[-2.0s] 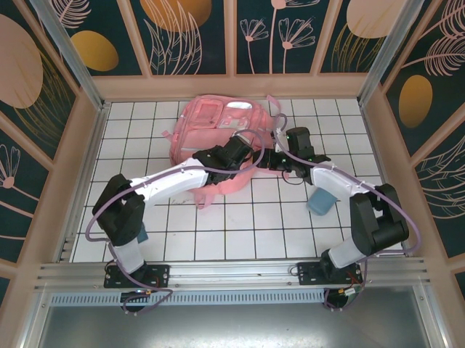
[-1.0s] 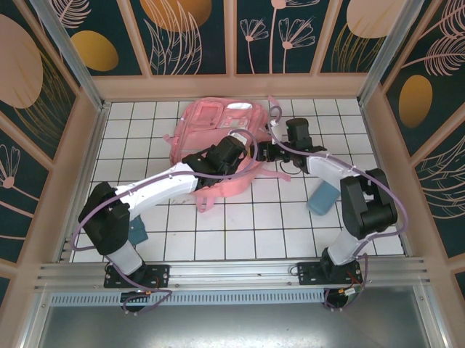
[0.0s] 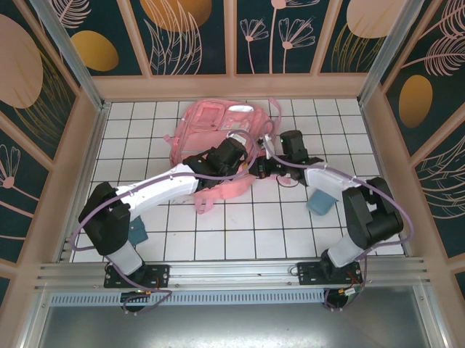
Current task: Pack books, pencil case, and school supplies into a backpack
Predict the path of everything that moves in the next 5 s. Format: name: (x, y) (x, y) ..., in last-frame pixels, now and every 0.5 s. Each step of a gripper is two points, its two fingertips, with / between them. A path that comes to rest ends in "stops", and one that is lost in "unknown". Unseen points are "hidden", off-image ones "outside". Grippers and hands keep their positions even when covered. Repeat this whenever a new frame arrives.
pink backpack: (221, 148) (225, 149) (225, 149) (225, 149) (222, 149) (220, 149) (220, 149) (220, 149) (231, 149) (230, 149) (234, 149)
robot's left gripper: (229, 155)/(230, 156) (234, 156)/(235, 156) (233, 157)/(234, 158) (233, 158)/(235, 159) (215, 163)/(228, 162) (227, 177)/(233, 175) (229, 176)/(232, 176) (225, 177)/(225, 177) (212, 176)/(212, 176) (219, 175)/(219, 175) (205, 170)/(205, 170)
robot's right gripper: (250, 165)/(251, 165) (254, 164)/(260, 167) (260, 149)/(266, 158) (245, 150)/(248, 157) (240, 145)/(241, 151) (239, 148)/(239, 150) (239, 149)/(239, 150) (247, 152)/(247, 152) (272, 141)/(273, 144) (248, 150)/(251, 157) (261, 153)/(262, 154)

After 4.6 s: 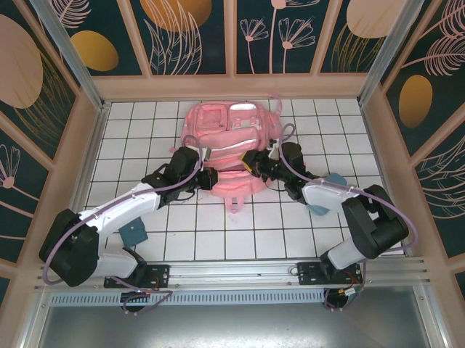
pink backpack: (230, 149) (236, 149) (241, 150) (245, 150) stops
light blue pencil case: (326, 194) (326, 194) (326, 194) (326, 194) (326, 194) (327, 193) (328, 192) (327, 187) (324, 184) stops
robot's left gripper: (219, 174)/(220, 174) (203, 168)/(204, 168) (193, 158)/(205, 157) (154, 196)/(176, 186) (165, 176)/(187, 167) (177, 170)/(198, 165) (217, 158)/(237, 165) (242, 162)/(251, 177) (246, 167)/(250, 175) (246, 155)/(253, 169) (246, 160)/(251, 170)
robot's right gripper: (248, 152)/(249, 155) (264, 154)/(264, 155) (267, 155)/(267, 156) (264, 158)/(266, 161) (308, 157)/(326, 176) (324, 191)/(342, 210) (329, 196)/(339, 207) (327, 188)/(336, 200) (323, 186)/(333, 197) stops

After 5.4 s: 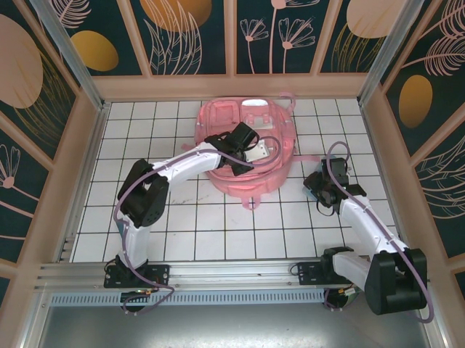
pink backpack: (245, 146) (245, 146) (245, 146) (244, 146) (245, 146) (247, 148) (253, 147) (259, 143) stops
light blue pencil case: (321, 178) (301, 165) (269, 156) (259, 152) hidden hidden hidden hidden hidden hidden hidden
robot's left gripper: (249, 160)/(249, 161) (242, 138)/(243, 139) (242, 133)/(243, 134) (243, 131)/(244, 132) (244, 126)/(245, 127) (250, 134)/(251, 135) (274, 130)/(275, 130) (241, 118)/(256, 121) (185, 148)/(203, 141) (178, 152)/(196, 143) (181, 156)/(198, 147)
robot's right gripper: (321, 182)/(330, 193) (301, 170)/(312, 178) (268, 165)/(279, 172) (252, 147)/(261, 157) (248, 134)/(260, 150) (283, 147)/(290, 160) (285, 153)/(293, 165) (271, 170)/(282, 178) (244, 169)/(253, 174) (248, 168)/(255, 173) (255, 167)/(257, 168)

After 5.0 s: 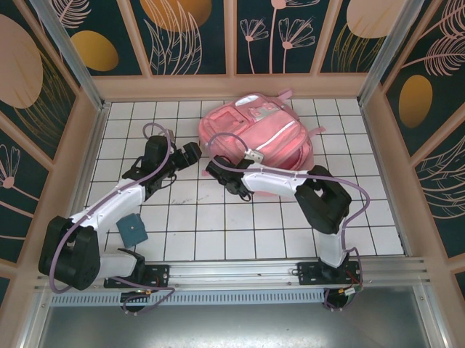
pink backpack: (258, 142) (258, 143) (257, 143) (257, 143) (257, 142) (256, 141) (245, 144) stops
robot's left gripper: (181, 156)/(199, 147) (207, 158)/(214, 151) (227, 162)/(231, 155) (235, 154)/(236, 152) (236, 153)/(237, 152) (231, 152)/(232, 151) (187, 156)/(194, 147) (203, 168)/(206, 162) (213, 167)/(214, 161) (217, 164)/(217, 163) (217, 163)/(217, 163)
robot's right gripper: (256, 167)/(257, 168) (252, 166)/(252, 166) (247, 166)/(247, 166) (248, 167)/(248, 167) (277, 171)/(277, 171) (278, 169)/(279, 169) (234, 169)/(234, 169) (228, 169)/(228, 169) (228, 170)/(228, 170) (232, 171)/(233, 171) (262, 169)/(262, 169)

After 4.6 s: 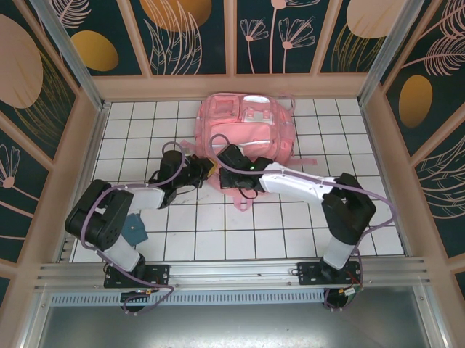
pink backpack: (244, 142) (240, 143) (237, 144) (234, 146) (232, 149) stops
robot's left gripper: (217, 164)/(217, 163) (216, 163)/(216, 162) (200, 164)/(204, 156) (191, 173)/(200, 166) (200, 177)/(205, 169) (204, 175)/(204, 174) (200, 175)/(200, 175) (202, 176)/(203, 175) (186, 176)/(199, 165) (164, 172)/(180, 158) (165, 173)/(181, 159)
robot's right gripper: (237, 171)/(237, 171) (271, 168)/(271, 168) (269, 167)/(269, 168) (231, 175)/(231, 175) (225, 179)/(225, 179) (224, 181)/(224, 181) (260, 168)/(260, 168) (268, 157)/(270, 157) (264, 151)/(282, 152) (236, 169)/(256, 165) (234, 163)/(255, 157)

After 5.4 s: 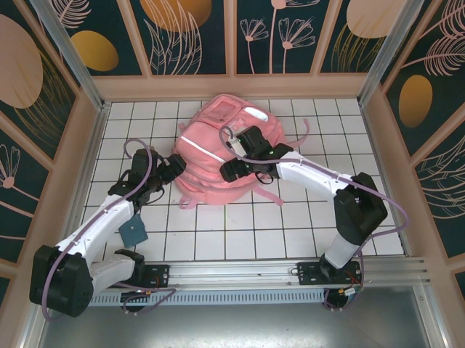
pink backpack: (227, 149) (227, 149) (227, 149) (240, 153) stops
robot's left gripper: (166, 173)/(182, 160) (168, 174)/(185, 161) (168, 165)/(185, 152) (192, 151)/(203, 147) (207, 152)/(207, 152) (204, 155)/(205, 154) (206, 157)/(206, 156) (201, 157)/(209, 150) (197, 165)/(208, 164) (210, 178)/(219, 180) (217, 183)/(220, 184)
robot's right gripper: (232, 166)/(252, 159) (233, 169)/(242, 164) (245, 163)/(245, 163) (278, 158)/(278, 158) (278, 162)/(278, 162) (267, 177)/(267, 177) (229, 178)/(229, 178) (244, 161)/(260, 165) (279, 162)/(288, 173) (270, 163)/(275, 169) (269, 162)/(273, 167)

